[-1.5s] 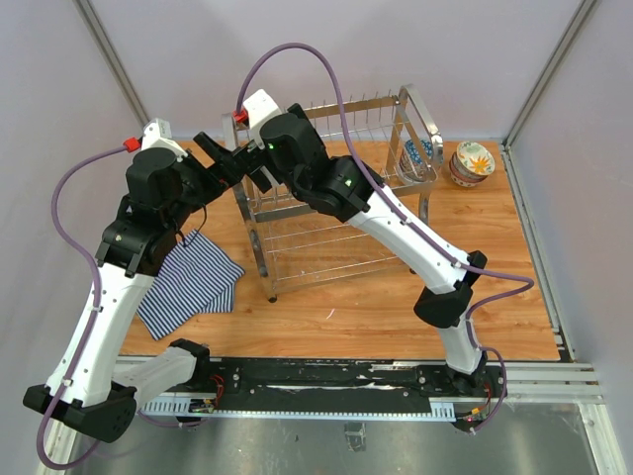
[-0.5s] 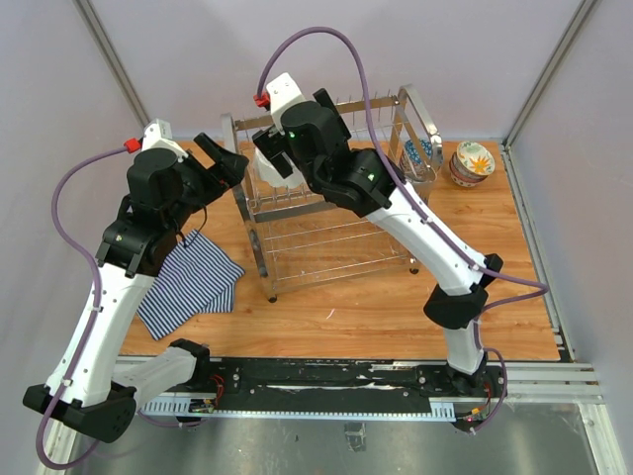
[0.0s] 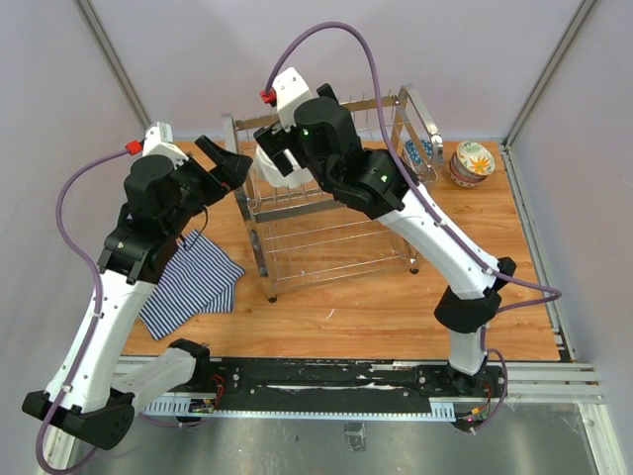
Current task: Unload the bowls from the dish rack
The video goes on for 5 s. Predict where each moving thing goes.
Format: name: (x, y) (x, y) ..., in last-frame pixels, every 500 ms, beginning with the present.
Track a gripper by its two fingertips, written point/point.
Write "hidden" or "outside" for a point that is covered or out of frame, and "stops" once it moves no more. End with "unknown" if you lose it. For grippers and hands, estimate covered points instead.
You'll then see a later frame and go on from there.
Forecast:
robot's left gripper: (219, 175)/(247, 157) (201, 162)/(224, 146) (203, 181)/(215, 156) (222, 199)/(217, 174) (236, 200)/(223, 175) (245, 202)/(232, 178) (259, 198)/(245, 175) (275, 196)/(258, 175) (285, 198)/(269, 176) (289, 184)/(271, 161) (291, 183)/(273, 161)
robot's right gripper: (281, 144)/(320, 117) (283, 139)/(322, 112) (280, 141)/(318, 114) (279, 143)/(317, 115) (285, 139)/(322, 112) (287, 136)/(324, 110) (292, 131)/(329, 107) (291, 130)/(328, 106) (289, 132)/(326, 107) stops

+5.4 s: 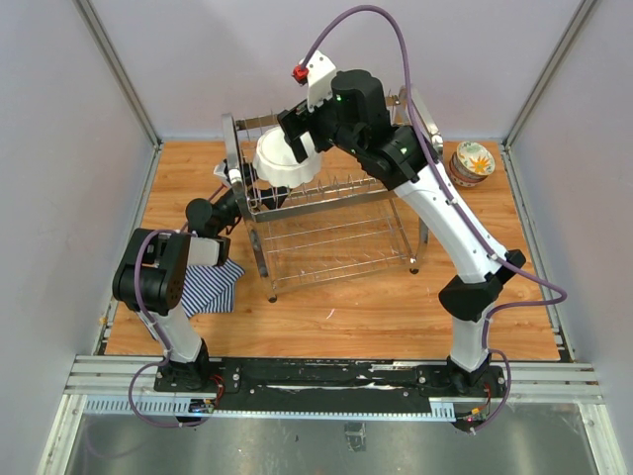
robot's left gripper: (292, 185)/(274, 162) (294, 192)/(277, 168) (293, 202)/(276, 179) (280, 213)/(264, 193) (254, 215)/(247, 197) (215, 230)/(220, 208) (204, 237)/(219, 219) (215, 246)/(234, 236) (228, 250)/(248, 246) (243, 255)/(264, 253) (248, 251)/(271, 248)
robot's right gripper: (287, 137)/(322, 112) (288, 138)/(323, 112) (289, 138)/(324, 112) (293, 140)/(328, 115) (296, 138)/(332, 112) (308, 137)/(345, 111) (329, 145)/(369, 120) (330, 161)/(370, 135) (327, 162)/(367, 136) (318, 165)/(357, 139) (318, 165)/(356, 138)

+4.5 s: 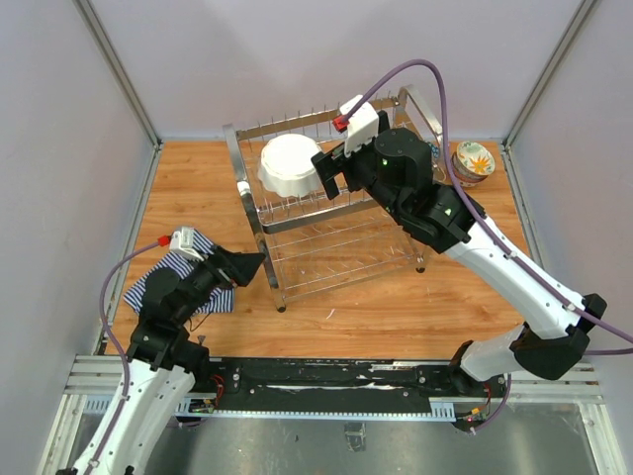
metal dish rack: (335, 200) (331, 194) (328, 189) (324, 184) stops
white scalloped bowl: (292, 165) (288, 158) (283, 151) (280, 144) stops
robot's left gripper: (243, 255)/(263, 253) (248, 251)/(271, 248) (244, 239)/(269, 235) (231, 224)/(255, 217) (226, 226)/(251, 222) (239, 235)/(261, 234) (287, 254)/(307, 258) (313, 250)/(331, 252) (315, 247)/(337, 248) (296, 247)/(324, 246) (296, 253)/(325, 255)
robot's right gripper: (318, 165)/(357, 139) (318, 165)/(356, 138) (316, 163)/(355, 137) (313, 165)/(351, 138) (313, 165)/(351, 137) (314, 165)/(352, 137) (328, 155)/(369, 129) (338, 150)/(379, 125) (343, 149)/(384, 125) (341, 159)/(381, 134) (351, 164)/(393, 139)

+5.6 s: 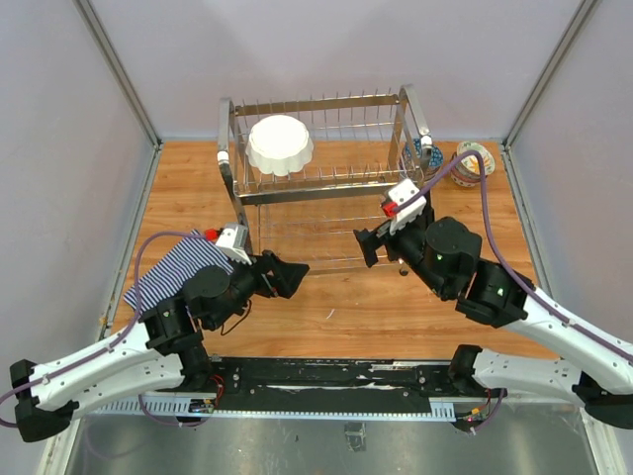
robot's left gripper: (279, 258)/(307, 264) (241, 250)/(269, 250) (195, 218)/(224, 212) (190, 191)/(230, 184) (197, 170)/(243, 167) (208, 134)/(262, 130) (213, 130)/(267, 128) (209, 125)/(262, 118) (215, 128)/(267, 118) (215, 136)/(267, 127) (213, 132)/(266, 123)
robot's right gripper: (355, 228)/(393, 201) (338, 265)/(371, 239) (305, 264)/(338, 244) (283, 260)/(311, 244) (275, 248)/(299, 238) (264, 212)/(280, 206) (260, 200)/(272, 196) (265, 181)/(274, 177) (263, 171)/(268, 169) (266, 163)/(267, 162) (267, 154)/(262, 156)

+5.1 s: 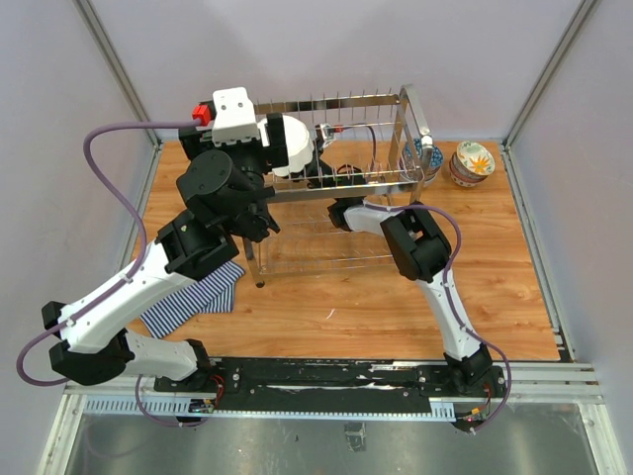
robot's left gripper: (210, 131)/(264, 122) (203, 132)/(257, 122) (205, 135)/(257, 125) (201, 124)/(253, 113) (200, 123)/(252, 112) (200, 124)/(252, 113) (198, 123)/(250, 111) (211, 130)/(262, 121) (215, 138)/(265, 132) (233, 138)/(282, 136) (239, 136)/(288, 136)
robot's right gripper: (267, 154)/(261, 157) (267, 166)/(261, 171) (269, 165)/(262, 169) (268, 167)/(261, 171) (268, 171)/(261, 177) (270, 183)/(267, 189) (268, 194)/(271, 196) (262, 212)/(271, 208) (266, 215)/(283, 204) (266, 209)/(287, 194) (272, 190)/(294, 177)

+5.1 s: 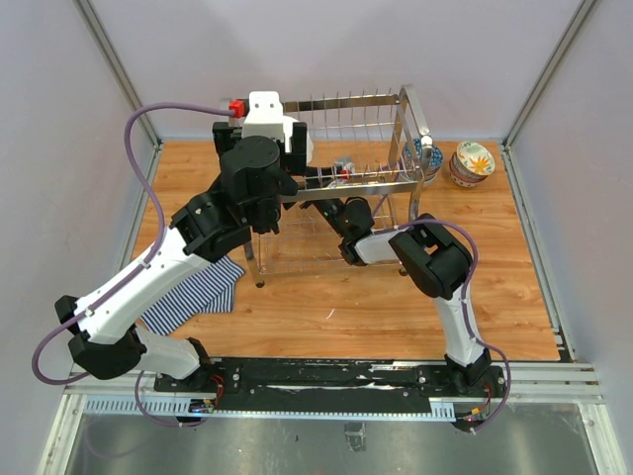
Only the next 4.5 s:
white scalloped bowl: (280, 144) (280, 144) (280, 144) (280, 144) (278, 144) (270, 144) (265, 144) (264, 144) (264, 144) hidden
robot's left gripper: (238, 137)/(288, 136) (237, 138)/(285, 137) (249, 130)/(296, 133) (262, 127)/(305, 136) (267, 133)/(309, 143) (261, 131)/(297, 137) (261, 130)/(292, 135) (263, 128)/(291, 133) (263, 129)/(292, 134) (253, 127)/(292, 133)
robot's right gripper: (273, 180)/(295, 167) (273, 174)/(294, 161) (277, 179)/(297, 168) (282, 191)/(302, 180) (282, 196)/(302, 184) (283, 197)/(303, 185) (284, 202)/(304, 189) (283, 212)/(304, 195) (276, 234)/(298, 213) (270, 258)/(293, 230)

